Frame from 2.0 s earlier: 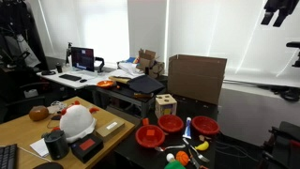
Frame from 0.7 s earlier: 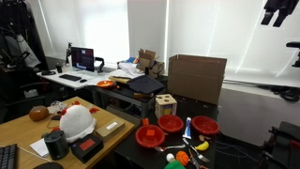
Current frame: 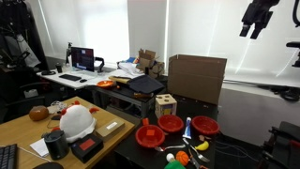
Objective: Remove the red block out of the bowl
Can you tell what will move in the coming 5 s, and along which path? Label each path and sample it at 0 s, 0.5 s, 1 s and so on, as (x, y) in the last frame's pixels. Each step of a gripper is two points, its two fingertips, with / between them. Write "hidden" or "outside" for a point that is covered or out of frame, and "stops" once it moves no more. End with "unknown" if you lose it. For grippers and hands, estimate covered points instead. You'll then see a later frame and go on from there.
gripper: (251, 39)/(242, 37) (226, 64)/(217, 63) (213, 88)/(206, 91) (202, 100)/(196, 107) (186, 111)/(179, 119) (174, 112)/(168, 121) (165, 107)/(159, 115) (160, 115)/(157, 124) (159, 118)/(158, 127) (159, 123)/(158, 133) (154, 126)/(153, 136)

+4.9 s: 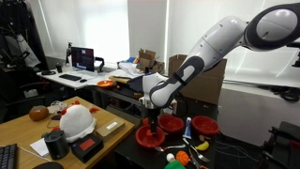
red block: (150, 134) (150, 134) (150, 134) (149, 134) (149, 134) (149, 134) (149, 133) (150, 130) (150, 126) (154, 121) (165, 114)
gripper: (155, 126)/(155, 135) (153, 128)/(152, 138) (151, 129)/(152, 139) (150, 128)/(151, 138) (150, 128)/(152, 138) (152, 129)/(154, 139) (151, 131)/(152, 141) (151, 133)/(152, 140) (151, 131)/(152, 136) (155, 120)/(155, 124) (166, 110)/(167, 113)

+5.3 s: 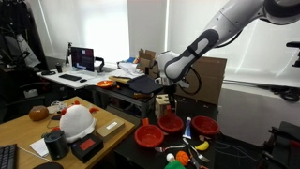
red block: (171, 111) (181, 118) (192, 129) (202, 140) (203, 149) (199, 156) (194, 156) (188, 149) (186, 146) stops
small orange ball: (182, 158) (182, 158) (182, 158) (182, 158) (182, 158) (182, 158) (181, 157) (180, 154) (179, 153) stops
metal fork: (200, 155) (200, 155) (200, 155) (200, 155) (200, 155) (200, 155) (200, 153) (200, 150) (200, 146) stops
gripper: (172, 108)/(173, 112) (183, 115)/(184, 120) (195, 123)/(195, 128) (203, 135)/(205, 141) (214, 154)/(219, 161) (205, 156)/(210, 164) (193, 150)/(196, 157) (189, 144)/(192, 150) (187, 141)/(190, 148) (185, 137)/(189, 147) (180, 126)/(182, 137)

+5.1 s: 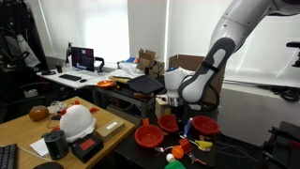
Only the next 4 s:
gripper: (179, 124)/(182, 135) (180, 106)/(180, 116) (180, 90)/(177, 98) (184, 75)/(179, 82) (191, 62)/(185, 68) (198, 56)/(191, 60) (201, 51)/(193, 54) (205, 45)/(196, 47) (208, 46)/(200, 48)

